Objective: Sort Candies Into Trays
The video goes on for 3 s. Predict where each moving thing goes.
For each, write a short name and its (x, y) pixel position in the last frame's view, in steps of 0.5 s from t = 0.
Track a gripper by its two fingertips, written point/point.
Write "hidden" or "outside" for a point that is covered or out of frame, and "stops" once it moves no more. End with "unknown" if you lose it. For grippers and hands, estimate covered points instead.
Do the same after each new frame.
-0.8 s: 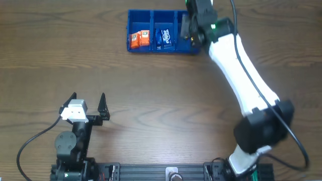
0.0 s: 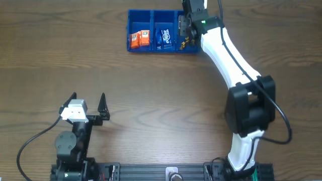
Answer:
robot's right gripper: (184, 20)/(202, 21) (220, 25)/(251, 31) (229, 84)/(257, 89) (225, 90)/(253, 92) stops

